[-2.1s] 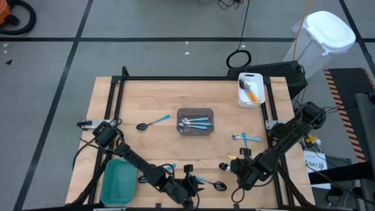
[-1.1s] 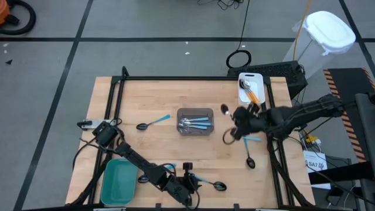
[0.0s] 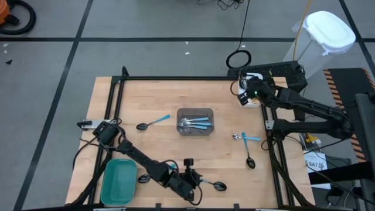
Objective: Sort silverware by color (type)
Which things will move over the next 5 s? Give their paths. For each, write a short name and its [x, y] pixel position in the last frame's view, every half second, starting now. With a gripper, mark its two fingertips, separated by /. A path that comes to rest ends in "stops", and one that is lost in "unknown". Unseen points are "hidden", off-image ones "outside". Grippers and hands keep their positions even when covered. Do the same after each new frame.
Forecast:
robot's left gripper: [203, 177]/[203, 180] [200, 178]/[200, 182] [200, 178]/[200, 182] [200, 178]/[200, 182] [200, 178]/[200, 182] [200, 178]/[200, 182] [200, 178]/[200, 182] [200, 178]/[200, 182] [191, 168]/[191, 171] [181, 160]/[182, 163] [183, 163]/[184, 167]
robot's right gripper: [247, 85]/[248, 85] [251, 80]/[252, 80] [251, 81]/[252, 81] [249, 84]/[250, 83] [249, 86]/[250, 85] [251, 89]/[252, 88] [250, 90]/[253, 88] [245, 89]/[249, 87] [229, 118]/[231, 115] [225, 130]/[225, 126] [227, 138]/[227, 135]

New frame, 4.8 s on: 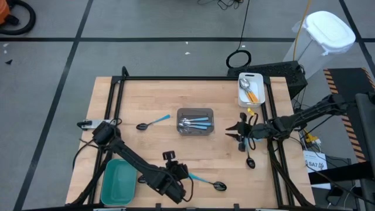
small blue-handled spoon: [247, 138] [247, 138] [247, 138] [247, 138] [247, 137] [244, 139] [238, 140] [231, 144] [227, 147] [224, 147] [222, 144]
robot's left gripper: [181, 164]/[181, 168] [192, 167]/[192, 170] [198, 176]/[199, 180] [196, 183]/[196, 187] [196, 183]/[196, 187] [197, 182]/[197, 186] [196, 182]/[197, 186] [196, 182]/[196, 186] [188, 171]/[189, 174] [192, 162]/[193, 166] [198, 162]/[198, 165]
robot's right gripper: [225, 134]/[225, 130] [233, 141]/[233, 137] [248, 137]/[249, 132] [252, 141]/[254, 134] [252, 142]/[254, 137] [250, 141]/[251, 140] [243, 142]/[243, 141] [233, 145]/[233, 144] [228, 146]/[228, 145] [222, 148]/[222, 146] [220, 144]/[220, 142]

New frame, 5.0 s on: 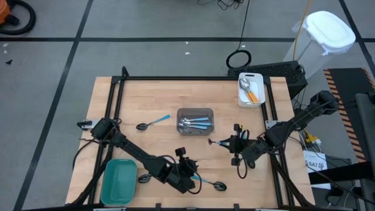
small blue-handled spoon: [222, 144] [220, 139] [208, 131] [199, 124] stops
robot's left gripper: [198, 162]/[198, 165] [180, 162]/[181, 165] [178, 160]/[178, 164] [188, 167]/[189, 171] [189, 165]/[190, 168] [185, 163]/[186, 167] [185, 163]/[186, 166] [182, 159]/[183, 162] [175, 165]/[176, 169] [160, 171]/[161, 174] [156, 172]/[158, 175]
robot's right gripper: [220, 144]/[220, 142] [217, 139]/[217, 138] [210, 131]/[211, 130] [206, 124]/[206, 123] [201, 119]/[202, 117] [199, 122]/[199, 120] [199, 123]/[200, 121] [198, 123]/[199, 120] [207, 148]/[206, 145] [215, 170]/[214, 166] [219, 178]/[218, 175]

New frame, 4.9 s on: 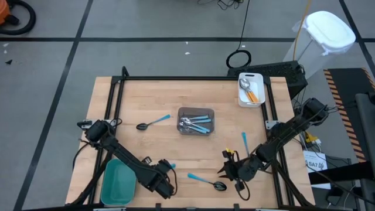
robot's left gripper: [157, 173]/[159, 176] [155, 173]/[157, 176] [155, 169]/[157, 172] [154, 162]/[158, 168] [153, 162]/[158, 170] [152, 165]/[157, 172] [157, 170]/[158, 173] [159, 172]/[160, 174] [163, 173]/[165, 176] [159, 171]/[161, 175] [160, 174]/[161, 177]
robot's right gripper: [218, 176]/[217, 173] [219, 182]/[217, 179] [219, 183]/[218, 179] [219, 182]/[218, 179] [222, 185]/[220, 181] stops

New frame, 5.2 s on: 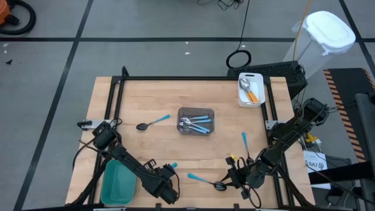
large blue-handled spoon: [159, 175] [160, 175] [160, 175] [159, 175] [158, 176] [157, 172] [150, 166] [133, 164] [125, 174] [121, 181] [121, 181]
robot's left gripper: [159, 174]/[161, 177] [160, 175]/[160, 176] [161, 176]/[161, 176] [157, 175]/[157, 175] [155, 179]/[156, 179] [157, 173]/[157, 173] [148, 160]/[148, 160] [131, 168]/[131, 168] [122, 178]/[122, 178] [118, 182]/[118, 182] [120, 182]/[120, 182]

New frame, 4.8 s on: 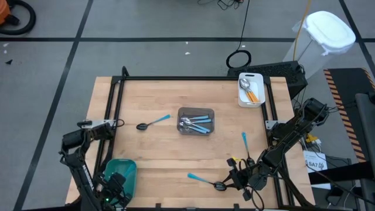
robot's left gripper: [119, 182]/[119, 182] [118, 181]/[119, 182] [118, 179]/[121, 181] [137, 180]/[140, 183] [156, 165]/[159, 168] [180, 164]/[182, 168] [185, 166]/[187, 169] [188, 169]/[190, 173] [189, 171]/[191, 175] stops
robot's right gripper: [223, 187]/[222, 183] [223, 187]/[222, 183] [223, 187]/[222, 183] [223, 186]/[221, 182] [223, 185]/[221, 182] [223, 184]/[222, 181] [228, 178]/[228, 174] [221, 187]/[220, 184] [212, 187]/[212, 183] [210, 185]/[210, 178] [210, 182]/[210, 181]

